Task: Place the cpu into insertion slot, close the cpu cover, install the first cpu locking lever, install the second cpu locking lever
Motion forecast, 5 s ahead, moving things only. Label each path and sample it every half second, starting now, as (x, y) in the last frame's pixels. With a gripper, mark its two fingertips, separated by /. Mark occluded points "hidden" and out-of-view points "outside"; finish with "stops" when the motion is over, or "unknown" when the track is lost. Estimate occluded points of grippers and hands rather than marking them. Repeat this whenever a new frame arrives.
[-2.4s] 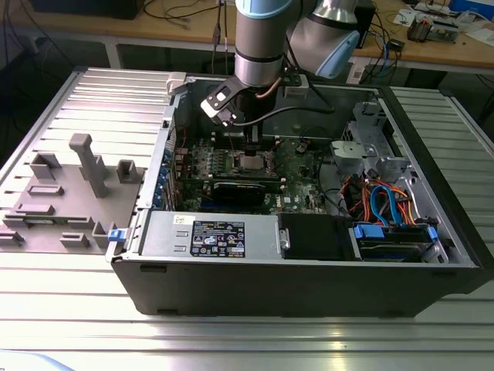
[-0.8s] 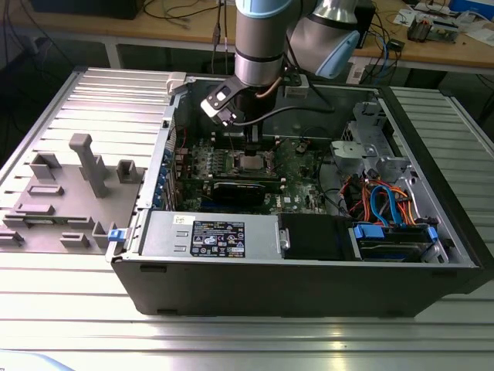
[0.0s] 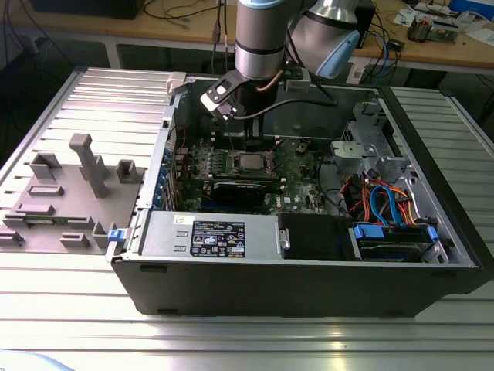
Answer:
gripper: (250, 150)/(250, 150) (250, 147)/(250, 146) (251, 142)/(251, 142) (250, 139)/(250, 139) (251, 135)/(251, 135) (252, 135)/(252, 135) stops

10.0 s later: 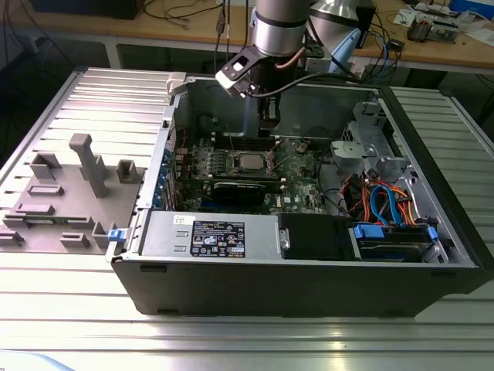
gripper: (263, 136)/(263, 136) (263, 136)/(263, 136) (264, 136)/(264, 136) (265, 136)/(265, 136) (268, 136)/(268, 136) (271, 136)/(271, 136) (273, 136)/(273, 136) (273, 136)/(273, 136) (275, 137)/(275, 136) (279, 137)/(279, 137) (281, 137)/(281, 137)

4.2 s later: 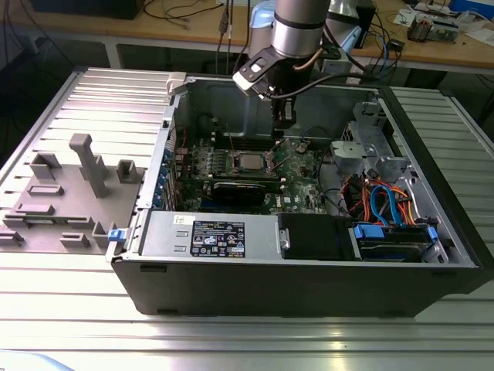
gripper: (277, 137)/(277, 136) (280, 137)/(280, 137) (282, 137)/(282, 137) (284, 137)/(284, 137) (287, 138)/(287, 138) (294, 139)/(294, 139) (298, 141)/(298, 140) (301, 143)/(301, 143) (301, 146)/(301, 146) (299, 148)/(299, 148) (298, 148)/(298, 148)

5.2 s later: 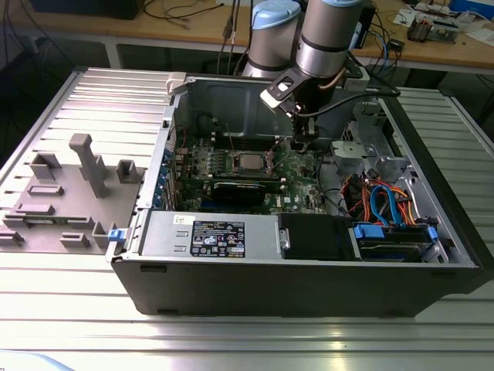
metal CPU socket cover: (279, 153) (278, 153) (277, 152) (276, 152) (276, 152) (276, 151) (274, 151) (273, 151) (272, 150) (271, 150) (267, 152)
gripper: (297, 148)/(297, 148) (295, 148)/(295, 148) (294, 148)/(294, 148) (294, 148)/(294, 148) (292, 148)/(292, 148) (291, 148)/(291, 148) (289, 148)/(289, 148) (286, 148)/(286, 147) (285, 148)/(285, 147) stops

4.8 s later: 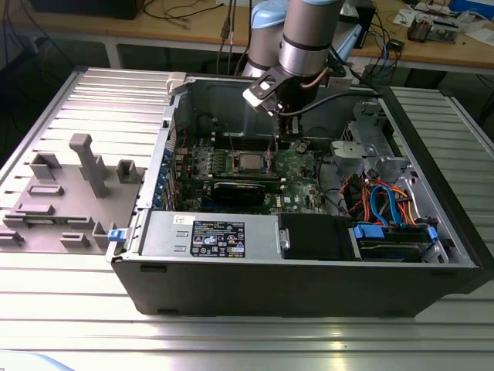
metal CPU socket cover: (270, 150) (263, 154) (256, 158) (252, 161) stops
gripper: (282, 147)/(282, 147) (281, 147)/(281, 147) (279, 147)/(279, 147) (278, 147)/(278, 147) (278, 147)/(278, 147) (277, 148)/(277, 148) (277, 148)/(277, 148) (274, 148)/(274, 148) (272, 148)/(272, 148) (269, 148)/(269, 148) (265, 150)/(265, 149)

